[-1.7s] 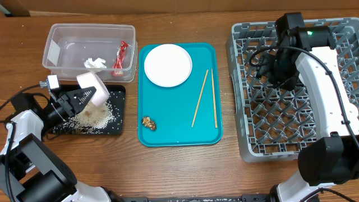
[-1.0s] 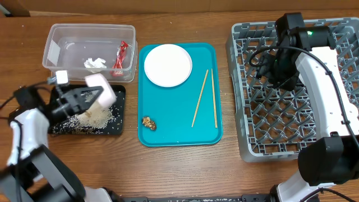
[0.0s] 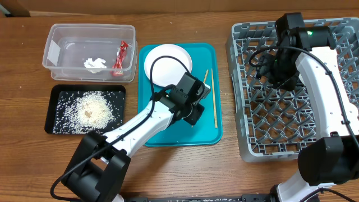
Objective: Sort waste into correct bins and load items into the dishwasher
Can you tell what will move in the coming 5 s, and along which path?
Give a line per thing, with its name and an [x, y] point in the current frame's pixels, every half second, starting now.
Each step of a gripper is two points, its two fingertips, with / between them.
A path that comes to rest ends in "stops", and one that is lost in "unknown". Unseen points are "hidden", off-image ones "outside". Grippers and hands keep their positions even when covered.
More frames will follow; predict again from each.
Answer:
small pink bowl: hidden [179, 103] [180, 102] [180, 102] [181, 103] [183, 105] [189, 105] [229, 51] [317, 10] [307, 30] [305, 40]
robot's left gripper: [194, 110]/[195, 111] [184, 99]/[192, 104] [115, 88]/[133, 84] [104, 94]/[124, 88] stops
robot's right gripper: [258, 80]/[279, 86] [251, 77]/[280, 87] [211, 75]/[237, 78] [193, 99]/[216, 98] [195, 108]/[211, 107] [195, 111]/[205, 111] [205, 111]/[206, 111] [251, 54]/[251, 55] [327, 28]/[327, 28] [312, 37]/[312, 37] [310, 46]/[311, 46]

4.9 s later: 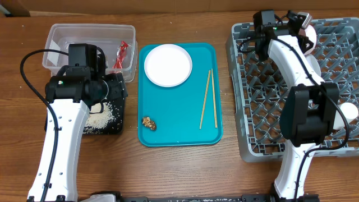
small pink bowl: [306, 39] [299, 44] [291, 48] [284, 51] [276, 53] stops
pale pink plate: [168, 66] [168, 66] [168, 66] [168, 66] [168, 66] [168, 66] [172, 69] [182, 80] [182, 77] [241, 23] [320, 1]
robot's right gripper: [311, 45]/[312, 45] [301, 55]/[302, 55] [281, 68]/[297, 70] [260, 45]/[291, 52] [202, 53]/[227, 53] [178, 73]/[196, 74] [186, 81]/[195, 82] [206, 86]/[207, 86] [207, 78]/[207, 78] [273, 24]/[273, 24] outside

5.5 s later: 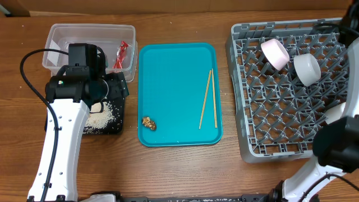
pale pink plate: hidden [348, 49] [348, 43] [339, 42] stops
wooden chopstick: [205, 99] [205, 99] [205, 99] [205, 99] [205, 99] [205, 99] [205, 99] [205, 99] [205, 100] [205, 103] [217, 98]
robot's right gripper: outside outside [356, 51]/[356, 51] [304, 61]/[334, 62] [274, 58]/[303, 66] [204, 84]/[231, 84] [192, 104]/[213, 104] [194, 115]/[209, 115] [202, 116]/[206, 117] [205, 121]/[206, 121] [210, 119]/[210, 119]

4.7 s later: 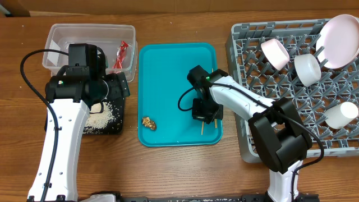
wooden chopstick: [205, 105] [226, 93] [247, 81] [250, 90] [249, 95] hidden hidden hidden hidden hidden hidden
robot's right gripper: [206, 122]/[206, 122] [222, 103]/[222, 103] [255, 99]/[255, 99] [256, 111]/[256, 111] [254, 111]/[258, 110] [252, 104]/[259, 102] [214, 82]/[224, 79] [209, 103]/[219, 101] [208, 107]/[217, 105] [213, 109]/[217, 108] [214, 110]/[215, 110]

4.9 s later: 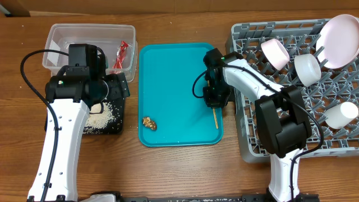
wooden chopstick: [212, 99] [213, 84] [239, 71] [253, 81] [250, 94] hidden hidden hidden hidden hidden hidden
brown food scrap: [149, 123] [149, 123] [149, 123] [149, 123] [149, 123] [149, 123] [149, 123] [149, 123] [150, 125] [151, 126] [123, 110]
robot's left gripper: [102, 95]/[127, 88] [102, 95]/[127, 88] [102, 95]/[127, 88] [102, 95]/[127, 88] [102, 95]/[127, 88] [101, 96]/[130, 88] [135, 101]/[163, 101] [146, 121]/[164, 123] [150, 125]/[159, 126] [154, 126]/[155, 126] [142, 102]/[143, 102]
robot's right gripper: [215, 109]/[215, 109] [215, 109]/[215, 109] [246, 77]/[246, 77] [252, 100]/[253, 100] [249, 109]/[257, 108] [251, 84]/[266, 84] [266, 79]/[296, 86] stops

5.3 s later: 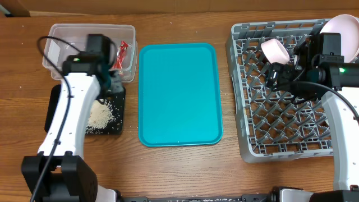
brown food scrap: [102, 98] [91, 105] [90, 111] [89, 111] hidden hidden hidden [88, 111] stops
robot's left gripper: [107, 92]/[108, 92] [91, 106]/[92, 106] [89, 116]/[98, 111] [83, 98]/[95, 92] [113, 89]/[141, 87] [112, 116]/[140, 113] [108, 121]/[139, 119] [90, 133]/[123, 128] [90, 144]/[123, 137] stops
robot's right gripper: [265, 81]/[295, 88] [265, 82]/[295, 89] [265, 82]/[295, 89] [265, 80]/[295, 88] [242, 59]/[268, 64] [239, 99]/[267, 102] [247, 106]/[276, 109] [266, 107]/[299, 108] [265, 112]/[298, 113] [264, 121]/[296, 122] [260, 115]/[292, 113]

